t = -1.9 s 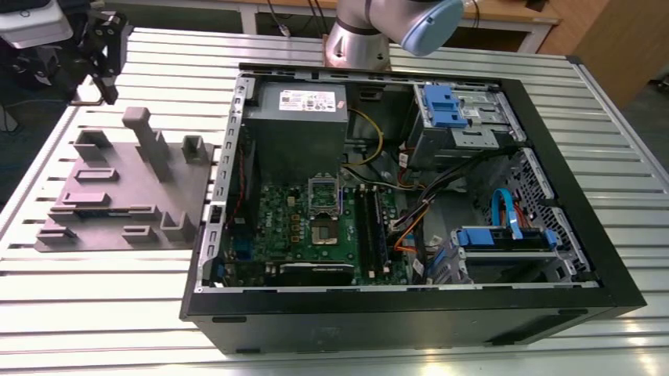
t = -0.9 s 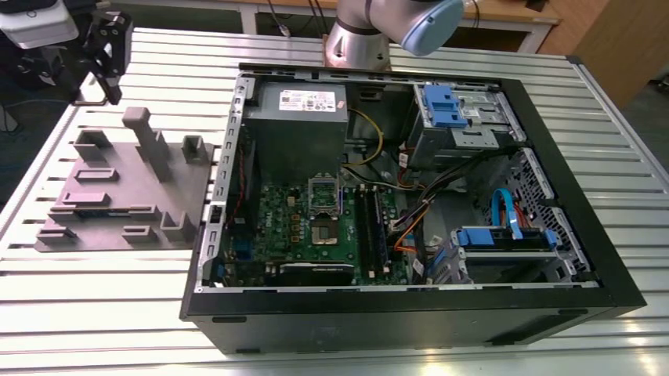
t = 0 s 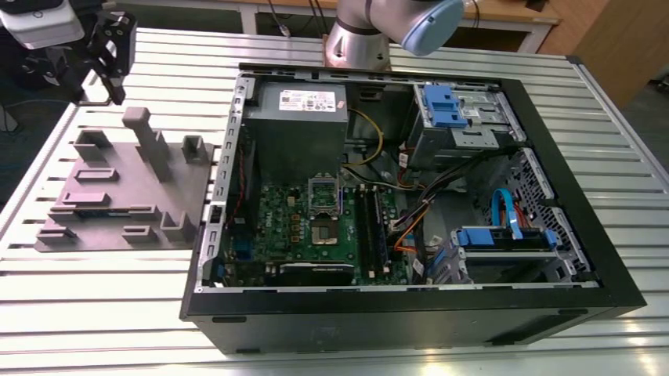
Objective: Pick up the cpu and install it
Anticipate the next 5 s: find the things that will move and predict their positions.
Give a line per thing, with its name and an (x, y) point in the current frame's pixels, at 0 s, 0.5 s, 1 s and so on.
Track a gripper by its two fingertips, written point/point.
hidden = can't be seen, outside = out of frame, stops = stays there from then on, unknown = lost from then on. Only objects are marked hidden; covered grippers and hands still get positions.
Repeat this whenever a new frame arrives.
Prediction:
square silver CPU chip: (94, 96) (95, 96) (96, 96) (98, 96) (99, 96) (99, 96) (100, 96) (102, 96) (104, 96) stops
gripper: (119, 105)/(84, 105) (120, 105)/(86, 105) (122, 105)/(87, 105) (123, 105)/(88, 105) (124, 105)/(90, 105) (125, 105)/(90, 105) (126, 105)/(91, 105) (127, 105)/(93, 105) stops

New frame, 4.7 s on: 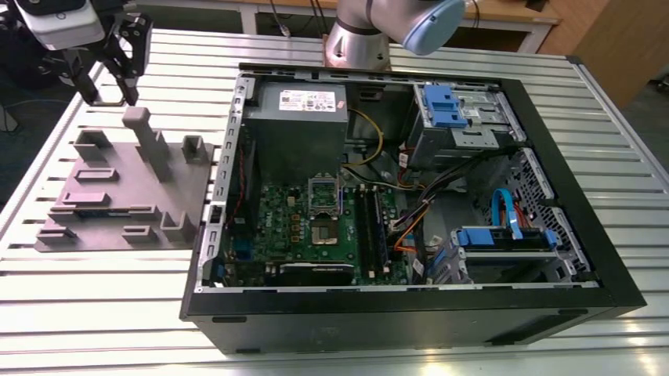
square silver CPU chip: (107, 97) (109, 98) (111, 98) (115, 98) (121, 99) (126, 99) (131, 99) (136, 99) (140, 99) (144, 99) (148, 99)
gripper: (132, 106)/(98, 105) (132, 107)/(98, 107) (135, 108)/(100, 107) (139, 108)/(105, 107) (145, 108)/(111, 107) (150, 108)/(116, 108) (155, 108)/(121, 108) (159, 108)/(126, 108) (164, 108)/(130, 108) (168, 108)/(134, 108) (171, 108)/(137, 108)

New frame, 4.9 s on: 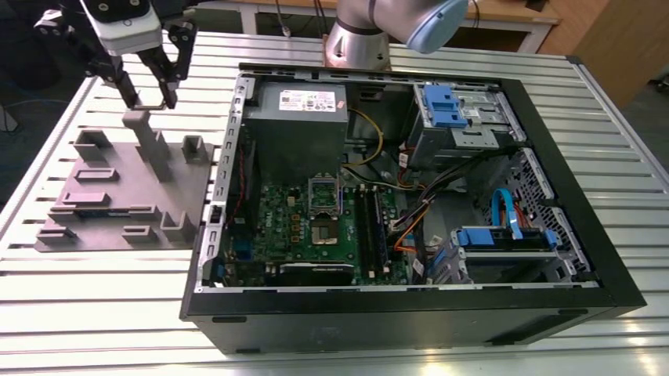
square silver CPU chip: (147, 99) (152, 99) (156, 100) (160, 100) (164, 100) (168, 100) (172, 100) (175, 100) (179, 100) (183, 101) (186, 101)
gripper: (171, 108)/(137, 108) (174, 108)/(140, 108) (178, 109)/(144, 108) (181, 109)/(148, 108) (185, 109)/(151, 108) (189, 109)/(155, 108) (192, 109)/(159, 109) (196, 109)/(163, 109) (200, 109)/(166, 109) (203, 109)/(170, 109) (207, 109)/(174, 109)

